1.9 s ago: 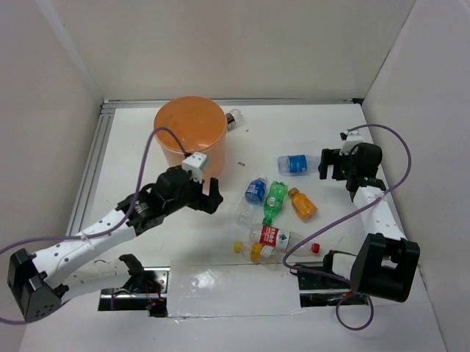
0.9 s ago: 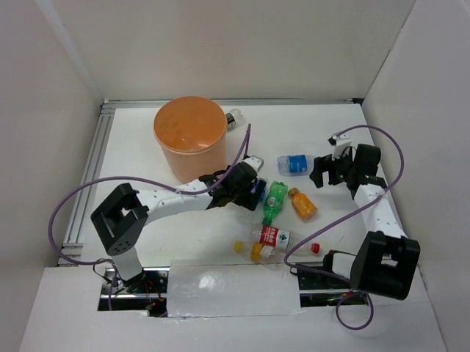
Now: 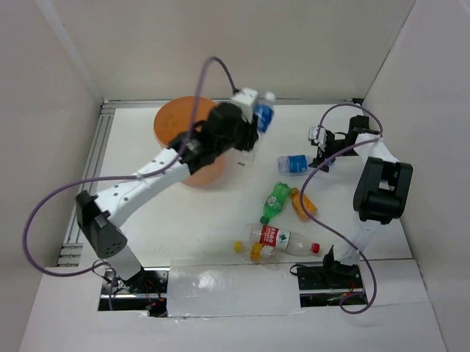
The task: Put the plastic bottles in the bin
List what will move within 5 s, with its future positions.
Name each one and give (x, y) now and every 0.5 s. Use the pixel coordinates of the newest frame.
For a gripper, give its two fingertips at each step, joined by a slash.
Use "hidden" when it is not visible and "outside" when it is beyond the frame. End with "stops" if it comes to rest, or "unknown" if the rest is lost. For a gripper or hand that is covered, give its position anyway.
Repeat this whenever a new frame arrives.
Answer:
clear bottle with blue label and white cap: (258, 126) (204, 120) hidden (198, 129) (197, 130) (197, 130) (196, 131) (196, 131) (196, 131) hidden (196, 131)
clear bottle with blue label and blue cap: (303, 164) (304, 165) (306, 159) (246, 100) (181, 101) (174, 125) (184, 145) hidden (184, 145) hidden hidden
clear bottle with yellow label and cap: (258, 252) (258, 252) (258, 252) (258, 252) (258, 252) (259, 251) (260, 241) (226, 143) (189, 142) (177, 141) (175, 140)
small orange bottle: (303, 205) (303, 205) (303, 205) (303, 205) (302, 205) (302, 204) (303, 202) (303, 202) (303, 202) (305, 202) (308, 163)
clear bottle with red label and cap: (283, 240) (283, 240) (283, 239) (283, 238) (283, 238) (284, 237) (284, 224) stops
green bottle: (275, 202) (275, 202) (275, 202) (275, 202) (274, 202) (275, 199) (275, 191) stops
robot's left gripper: (247, 133)/(257, 137) (184, 116)/(199, 116) (202, 122)/(227, 131) (239, 221)/(248, 243) (246, 225)/(256, 247) (251, 238)/(255, 260) (254, 247)/(256, 262) (221, 152)/(235, 162) (176, 112)/(200, 115) (203, 118)/(229, 133) (246, 216)/(257, 242)
robot's right gripper: (308, 166)/(311, 144) (300, 176)/(298, 155) (297, 166)/(296, 161) (249, 99)/(249, 95) (172, 112)/(171, 100) (229, 95)/(236, 81) (288, 149)/(302, 139) (303, 185)/(321, 177) (299, 187)/(316, 179) (295, 201)/(310, 192) (300, 190)/(311, 183)

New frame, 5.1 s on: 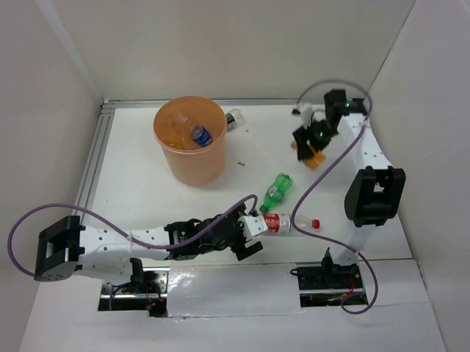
small orange bottle: (308, 154) (225, 110) (201, 137) (202, 145) (202, 146) (198, 146) hidden hidden hidden (205, 144) (205, 144)
clear bottle with red label and cap: (284, 224) (284, 224) (286, 224) (284, 222) (283, 219) (192, 90) (200, 124) stops
green bottle: (276, 192) (276, 192) (276, 192) (276, 192) (276, 192) (276, 192) (276, 193) (269, 155) (241, 114) (187, 140) (178, 144)
robot's left gripper: (249, 218)/(259, 244) (254, 223)/(263, 249) (266, 221)/(272, 247) (270, 213)/(274, 232) (265, 212)/(268, 221) (180, 109)/(192, 111) (171, 111)/(199, 116) (203, 196)/(225, 211) (204, 220)/(226, 230) (201, 221)/(223, 230) (203, 226)/(224, 236)
robot's right gripper: (298, 158)/(308, 149) (216, 117)/(219, 99) (191, 128)/(193, 105) (285, 139)/(296, 123) (314, 153)/(329, 146) (297, 167)/(306, 166) (277, 180)/(292, 184) (271, 167)/(280, 169) (226, 91)/(230, 78) (210, 93)/(219, 76) (245, 83)/(246, 83)

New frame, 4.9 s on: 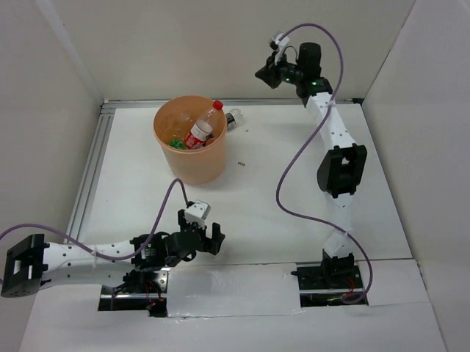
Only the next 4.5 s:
small clear bottle with black label and cap: (228, 121) (228, 121) (227, 122) (248, 137) (253, 148) (259, 156) (258, 158) (255, 131) (200, 104) (188, 122)
robot's right gripper: (254, 75)/(254, 75) (229, 112)/(230, 112) (223, 115)/(224, 115) (258, 121)/(264, 115) (273, 155)/(270, 131) (264, 159)/(255, 137) (268, 170)/(259, 151) (264, 150)/(262, 135) (207, 106)/(206, 84) (195, 126)/(196, 100)

